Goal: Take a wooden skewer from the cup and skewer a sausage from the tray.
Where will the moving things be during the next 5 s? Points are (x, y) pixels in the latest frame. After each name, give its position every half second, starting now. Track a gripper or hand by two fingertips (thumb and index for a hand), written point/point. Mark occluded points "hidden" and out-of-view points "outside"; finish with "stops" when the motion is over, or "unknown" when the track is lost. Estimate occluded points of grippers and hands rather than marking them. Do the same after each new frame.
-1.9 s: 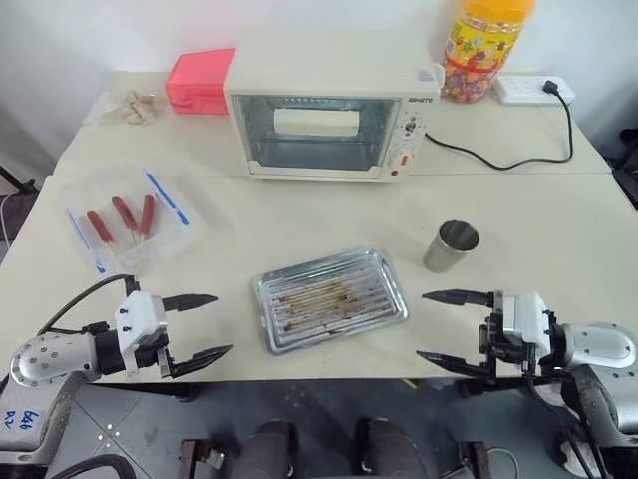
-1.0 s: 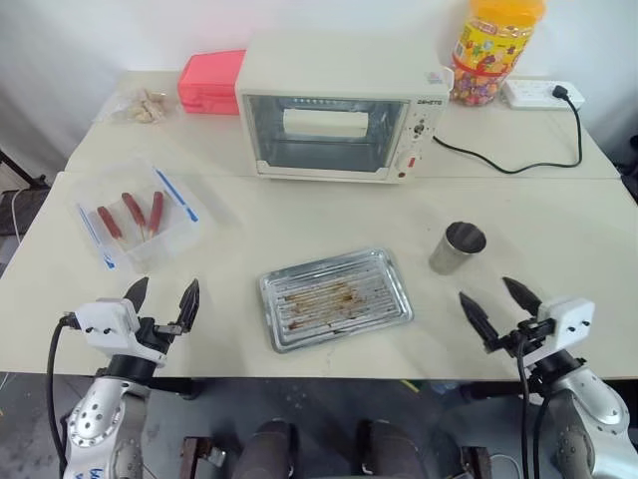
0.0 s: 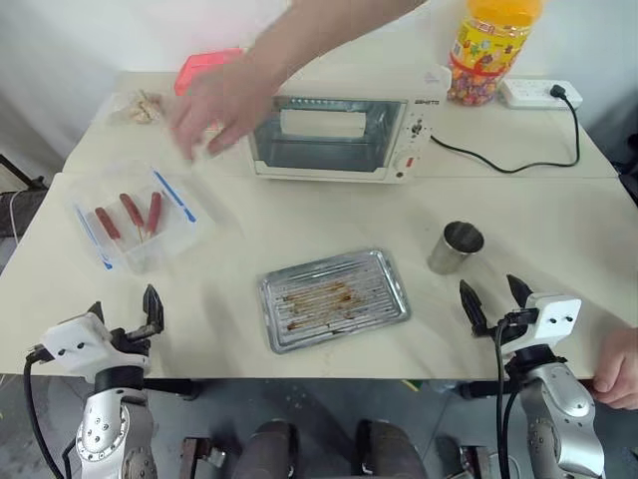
clear plastic box with blue clips: (135, 218) (136, 218) (150, 213) (151, 212) (152, 212) (152, 212) (154, 212) stops
red sausage: (107, 224) (104, 225) hidden hidden (414, 91) (586, 226) (593, 243) (610, 225) (633, 203) hidden hidden
red sausage: (132, 210) hidden hidden hidden (410, 91) (577, 230) (588, 253) (592, 258) stops
red sausage: (154, 213) hidden hidden hidden (405, 90) (568, 231) (577, 256) (580, 259) stops
wooden skewer: (118, 243) (116, 245) hidden hidden (406, 43) (559, 198) (565, 212) (580, 197) (608, 172) hidden hidden
wooden skewer: (140, 232) (138, 235) hidden hidden (403, 43) (553, 198) (558, 222) (557, 229) stops
wooden skewer: (149, 235) (145, 237) hidden hidden (400, 43) (546, 199) (552, 225) (552, 229) stops
left gripper: (99, 301)/(150, 283) (102, 285)/(153, 269) (105, 282)/(156, 267) (108, 280)/(158, 267) (110, 278)/(161, 266) (117, 287)/(167, 276) (133, 289)/(181, 279) (137, 288)/(184, 279) stops
right gripper: (507, 274)/(462, 279) (505, 273)/(460, 279) (506, 275)/(461, 280) (509, 271)/(463, 277) (512, 268)/(465, 274) (524, 269)/(475, 276) (525, 280)/(476, 282) (522, 284)/(473, 283) stops
hand on the left: (210, 152)/(189, 160) (133, 239)/(113, 251) (154, 216)/(142, 213) (266, 111)/(253, 111) (404, 23)/(387, 25) (540, 185)/(532, 178) (547, 203)/(543, 192) (565, 185)/(555, 178) (594, 160)/(580, 154) outside outside
hand on the right: (605, 371)/(598, 389) (600, 367)/(594, 386) (599, 365)/(594, 384) (597, 363)/(592, 381) (596, 361)/(590, 379) (622, 301)/(601, 313) (615, 274)/(597, 279) (613, 267)/(597, 269) outside outside outside

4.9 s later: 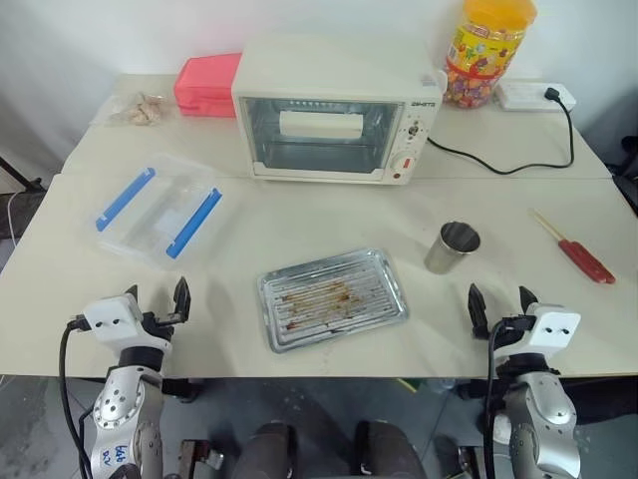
red sausage: hidden hidden hidden (425, 226) (383, 253) (344, 291) (338, 307) stops
wooden skewer: hidden hidden hidden (610, 170) hidden hidden hidden (580, 242) (580, 242) (580, 242) hidden
wooden skewer: (557, 232) (553, 230) (552, 230) hidden hidden hidden (563, 232) (574, 230) hidden (609, 70) hidden
left gripper: (136, 284)/(182, 276) (140, 280)/(186, 272) (140, 284)/(186, 276) (142, 284)/(188, 276) (146, 287)/(192, 279) (150, 289)/(195, 281) (152, 290)/(198, 283) (150, 290)/(197, 285) (147, 291)/(194, 285) stops
right gripper: (520, 286)/(473, 283) (519, 282)/(472, 280) (518, 282)/(470, 280) (517, 284)/(470, 283) (516, 285)/(469, 286) (515, 283)/(468, 286) (514, 281)/(467, 287) (511, 281)/(464, 288) (506, 281)/(461, 288) (496, 279)/(453, 288) (489, 282)/(448, 291)
hand on the left: outside outside outside (601, 164)/(591, 156) (598, 161)/(589, 155) (594, 170)/(583, 162) (586, 192)/(574, 187) (576, 217)/(565, 210) outside (612, 70)/(601, 72) (623, 102)/(610, 96)
hand on the right: outside outside outside (407, 209)/(399, 231) (367, 236)/(360, 256) (435, 208)/(417, 215) (595, 194)/(580, 198) (601, 229)/(588, 235) outside outside (375, 237)/(361, 247)

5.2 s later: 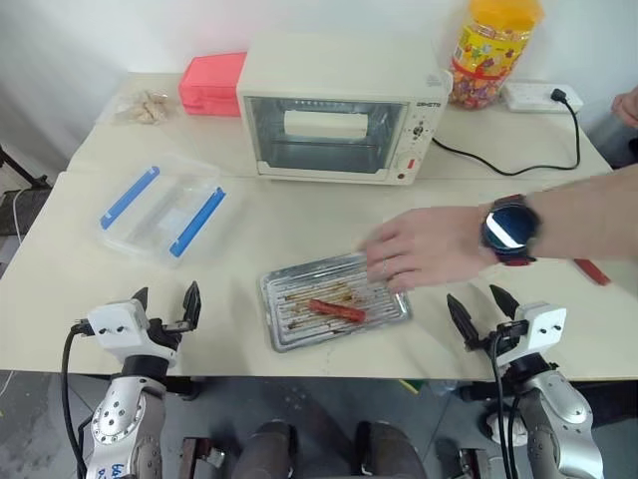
red sausage: (586, 263) (586, 263) (587, 262) (634, 269) hidden hidden hidden hidden hidden hidden (297, 280)
wooden skewer: hidden hidden (576, 239) (576, 239) (578, 237) (500, 239) (448, 242) (448, 242) (446, 240) (443, 239) (440, 237)
wooden skewer: hidden (573, 116) (514, 156) (451, 242) (448, 242) (448, 241) (447, 238) (447, 237) (445, 235) (441, 234) (438, 233)
wooden skewer: hidden (557, 237) (558, 237) (600, 243) (630, 267) hidden hidden hidden (548, 156) (503, 172) (459, 188)
left gripper: (147, 286)/(194, 280) (147, 282)/(194, 276) (148, 286)/(195, 281) (149, 289)/(196, 283) (149, 290)/(195, 285) (150, 291)/(197, 286) (153, 293)/(199, 290) (159, 296)/(205, 296) (175, 300)/(217, 310) (185, 304)/(226, 318) (195, 307)/(235, 326)
right gripper: (489, 284)/(448, 293) (489, 280)/(448, 289) (490, 280)/(449, 289) (490, 279)/(449, 289) (490, 277)/(449, 288) (490, 279)/(448, 289) (488, 281)/(446, 291) (481, 281)/(441, 294) (474, 276)/(435, 292) (467, 263)/(429, 276) (461, 249)/(423, 259)
hand on the left: (630, 124)/(616, 112) (574, 130)/(564, 127) (517, 169)/(508, 168) (481, 196)/(467, 196) (577, 236)/(564, 231) (611, 226)/(594, 223) (624, 211)/(615, 188) (616, 174)/(600, 165) (548, 155)/(535, 156) (505, 177)/(494, 179) (462, 200)/(453, 203)
hand on the right: (375, 237)/(361, 247) (572, 203)/(546, 209) (590, 251)/(573, 260) (634, 276)/(629, 279) outside outside outside outside outside outside (321, 269)/(303, 289)

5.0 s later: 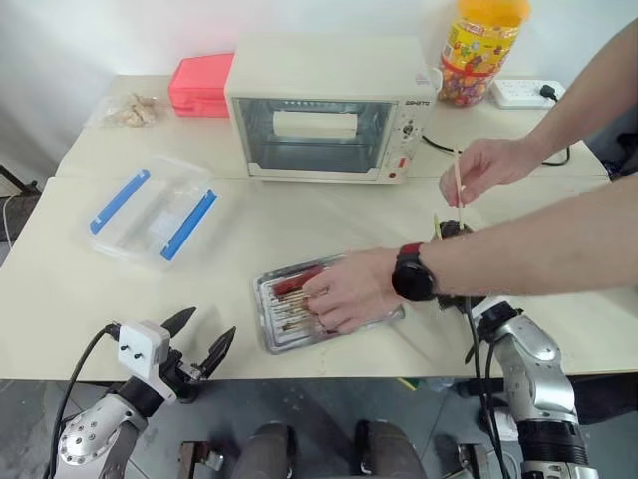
steel cup: (452, 245) hidden hidden (460, 244) (488, 239) (520, 236) (539, 232) (537, 232) (532, 235) (534, 239) (543, 241)
wooden skewer: (440, 237) hidden hidden (445, 222) (480, 219) (519, 217) (540, 214) (524, 217) (519, 221) (531, 226) (552, 234)
wooden skewer: (438, 233) hidden hidden (448, 219) (483, 216) (523, 214) (543, 212) (527, 215) (523, 215) (534, 222) (557, 230)
wooden skewer: (459, 188) (457, 203) hidden hidden hidden hidden hidden (530, 211) (526, 209) (533, 216) (552, 223)
left gripper: (195, 307)/(235, 326) (197, 305)/(238, 323) (199, 305)/(240, 323) (201, 301)/(241, 319) (204, 300)/(244, 318) (208, 298)/(246, 317) (211, 296)/(248, 316) (211, 296)/(249, 315) (210, 295)/(248, 314) (210, 305)/(242, 324) (212, 324)/(232, 341)
right gripper: (461, 249)/(423, 259) (459, 247)/(419, 261) (462, 244)/(423, 257) (466, 242)/(427, 255) (497, 242)/(456, 253) (531, 242)/(489, 250) (555, 242)/(514, 246) (557, 248)/(517, 248) (558, 261)/(512, 258) (518, 274)/(484, 273) (446, 276)/(434, 280)
hand on the left: (462, 200)/(453, 203) (469, 204)/(451, 198) (467, 205)/(446, 203) (465, 195)/(445, 197) (491, 181)/(477, 193) (528, 183)/(510, 195) (547, 181)/(532, 193) (534, 187)/(521, 193) (530, 197)/(516, 199) (539, 203)/(527, 207) (563, 206)/(551, 211)
hand on the right: (321, 269)/(303, 289) (431, 207)/(405, 210) (439, 205)/(414, 212) (451, 204)/(428, 215) (494, 197)/(462, 213) (525, 199)/(500, 213) (562, 200)/(541, 212) (610, 210)/(589, 220) (545, 204)/(522, 215) (550, 207)/(527, 214) (579, 212)/(561, 209)

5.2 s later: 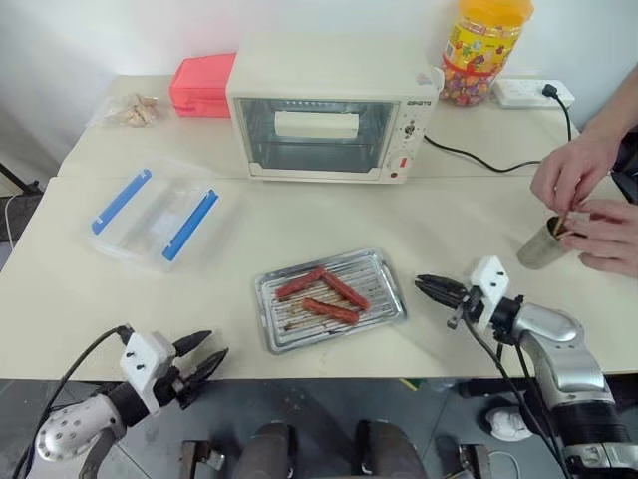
ridged metal tray: (330, 300) (331, 294) (332, 284) (336, 281) (341, 283) (352, 281) (360, 279) stops
steel cup: (546, 242) (552, 245) (555, 246) (555, 246) (554, 245) (558, 245) (559, 246) (557, 245) (554, 245) stops
red sausage: (331, 310) (331, 302) (338, 284) (342, 285) (340, 297) (348, 299) stops
red sausage: (346, 290) (349, 286) (353, 278) (355, 282) (353, 293) (362, 295) stops
red sausage: (300, 282) (303, 273) (308, 261) (311, 259) (313, 262) (325, 258) (334, 255) stops
wooden skewer: (560, 237) (566, 241) (568, 244) (570, 246) (571, 247) (575, 248) (576, 248) (575, 248) (572, 248) stops
wooden skewer: (566, 234) (574, 236) (576, 238) (578, 237) (581, 235) (585, 235) (586, 235) (585, 235) (581, 235) (578, 236) (575, 235)
left gripper: (212, 331)/(228, 348) (250, 310)/(255, 318) (274, 291)/(275, 296) (275, 289)/(275, 293) (273, 291)/(273, 295) (283, 286)/(283, 290) (259, 295)/(259, 298) (176, 311)/(189, 321) (96, 284)/(109, 291) (72, 252)/(77, 254) (88, 233)/(98, 238)
right gripper: (417, 276)/(415, 282) (402, 284)/(402, 288) (404, 284)/(404, 288) (413, 285)/(413, 288) (419, 288)/(419, 291) (424, 288)/(424, 291) (439, 290)/(436, 296) (436, 303)/(427, 334) (417, 298)/(403, 347) (418, 286)/(400, 333) (422, 281)/(400, 326)
hand on the left: (573, 208)/(561, 213) (576, 212)/(564, 216) (588, 215)/(558, 216) (577, 208)/(545, 211) (556, 197)/(534, 204) (484, 213)/(469, 216) (463, 234)/(443, 229) (566, 228)/(553, 220) outside outside outside
hand on the right: (590, 214)/(575, 207) (596, 225)/(577, 229) (598, 224)/(572, 233) outside outside outside outside outside outside outside outside

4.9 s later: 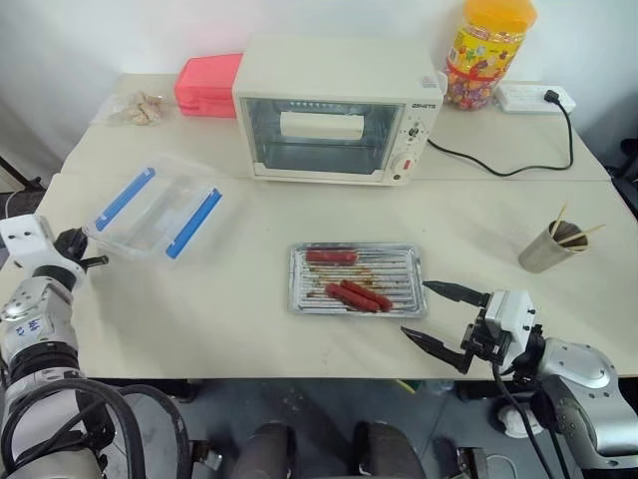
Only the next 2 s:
clear plastic box with blue clips: (159, 210) (167, 206) (173, 206) stops
left gripper: (80, 229)/(86, 233) (112, 260)/(122, 266) (143, 295)/(152, 300) (180, 313)/(201, 341) (196, 319)/(223, 360)
right gripper: (422, 282)/(401, 326) (421, 283)/(399, 328) (420, 285)/(399, 329) (446, 297)/(422, 339) (463, 307)/(437, 347)

